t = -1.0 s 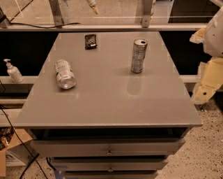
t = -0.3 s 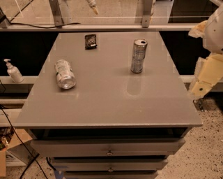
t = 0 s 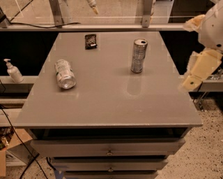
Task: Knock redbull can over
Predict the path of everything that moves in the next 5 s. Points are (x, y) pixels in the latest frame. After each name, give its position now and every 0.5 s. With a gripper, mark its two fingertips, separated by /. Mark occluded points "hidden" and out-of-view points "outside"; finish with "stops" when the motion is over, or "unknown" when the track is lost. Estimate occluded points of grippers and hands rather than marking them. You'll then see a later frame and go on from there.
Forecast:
slim silver-blue Red Bull can: (139, 56) (139, 56) (139, 56) (139, 56) (139, 56) (139, 56) (138, 55) (137, 53) (136, 48) (136, 59) (143, 70)
robot gripper with yellow fingers: (180, 88)/(184, 27) (163, 80)/(168, 24) (149, 70)/(156, 23) (144, 67)/(153, 26) (139, 63)/(149, 29) (135, 61)/(143, 35) (131, 58)/(137, 42) (127, 56)/(132, 46) (125, 53)/(129, 45) (127, 69)/(129, 59) (137, 82)/(138, 71)

